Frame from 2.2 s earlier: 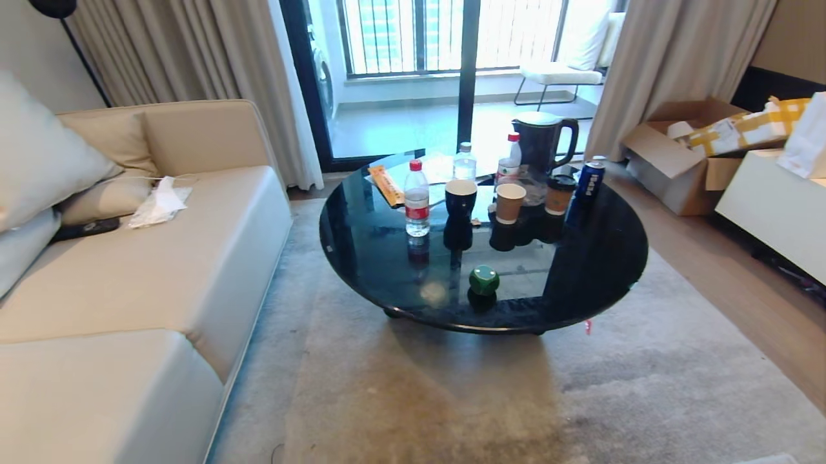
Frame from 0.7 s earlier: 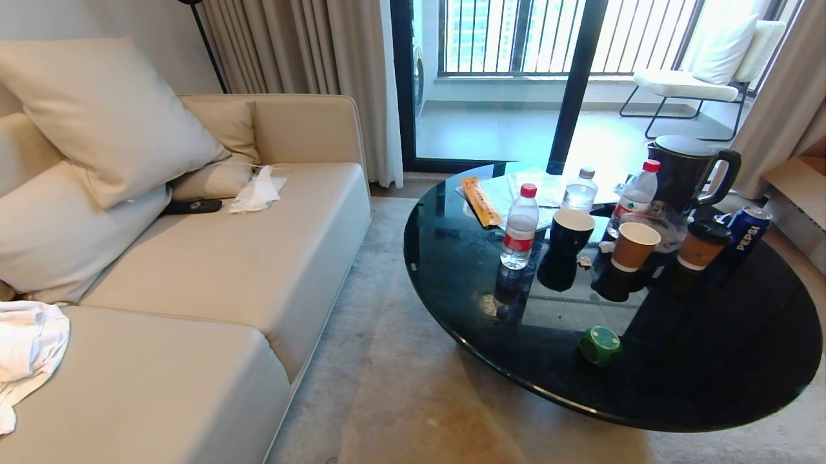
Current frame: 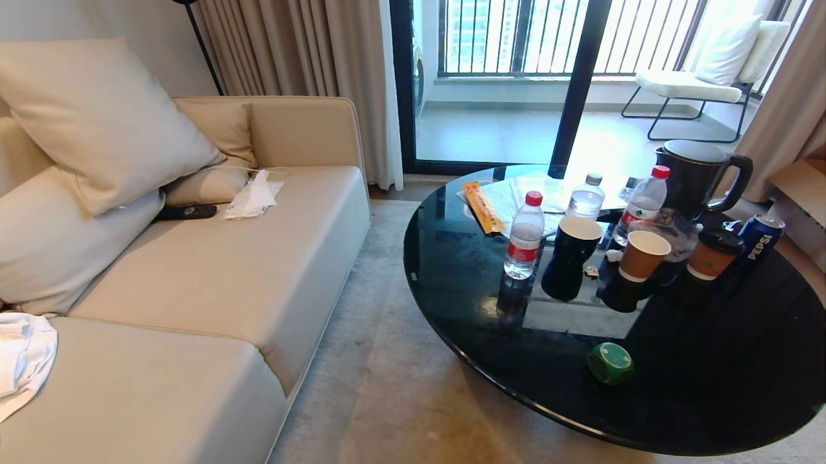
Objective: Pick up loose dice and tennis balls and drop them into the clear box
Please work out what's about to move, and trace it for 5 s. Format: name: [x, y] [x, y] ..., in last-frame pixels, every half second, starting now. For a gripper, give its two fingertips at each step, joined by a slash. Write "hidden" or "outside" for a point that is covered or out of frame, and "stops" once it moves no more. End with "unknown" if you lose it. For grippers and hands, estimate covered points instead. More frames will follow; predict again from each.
green die: [609, 362] [617, 360] [620, 359] [621, 358] [621, 358] [621, 358] [621, 358] [621, 358] [630, 352] [681, 335] [772, 321]
robot's right gripper: outside outside outside [821, 380]/[823, 380] [648, 311]/[673, 314] [611, 331]/[657, 333] [601, 346]/[653, 348] [592, 351]/[646, 353] [605, 356]/[635, 357] [640, 320]/[674, 322] [800, 322]/outside

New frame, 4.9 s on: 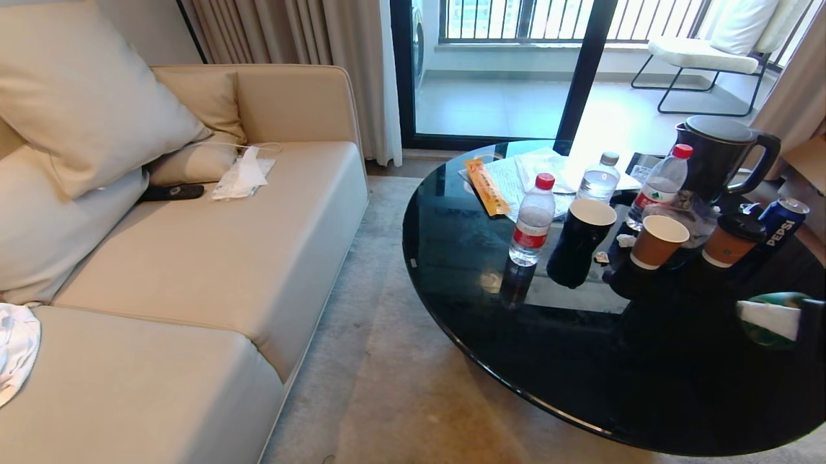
robot's right gripper: [743, 306]/[788, 310] outside outside outside stops

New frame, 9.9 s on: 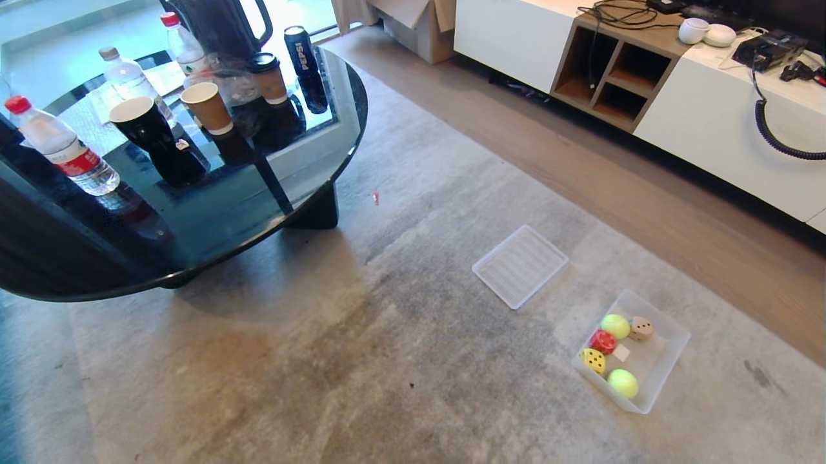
green die: hidden hidden hidden hidden hidden hidden hidden [783, 346] [759, 299] [717, 306] [692, 273]
robot's right gripper: outside outside outside outside outside outside outside [764, 325]/[807, 341] [749, 279]/[784, 296] [720, 288]/[763, 314] [728, 262]/[778, 292]

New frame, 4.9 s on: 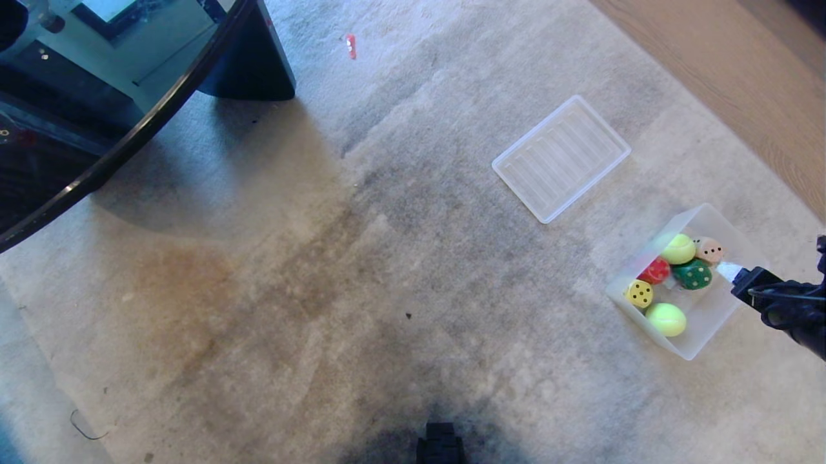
green die: [692, 273] [693, 273] [693, 273] [693, 273] [693, 273] [688, 278] [673, 290] [661, 303] [659, 316] [667, 344] [674, 360]
robot's right gripper: [722, 268]/[774, 300] [798, 249]/[819, 260] outside outside stops

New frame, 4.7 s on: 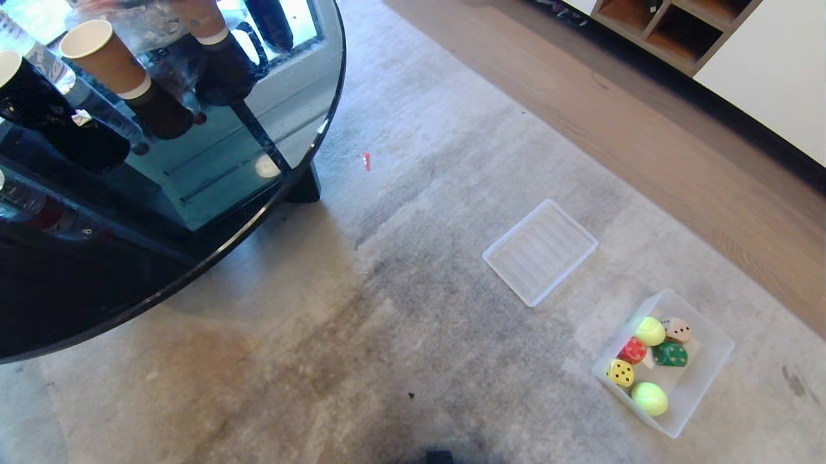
green die: [670, 353] [676, 364] [683, 375] [693, 367] [703, 357] stops
robot's right gripper: outside outside outside outside outside outside [809, 325]/[811, 325] [689, 269]/[690, 270] [622, 262]/[643, 282] [600, 255]/[626, 284] [590, 263]/[620, 295]

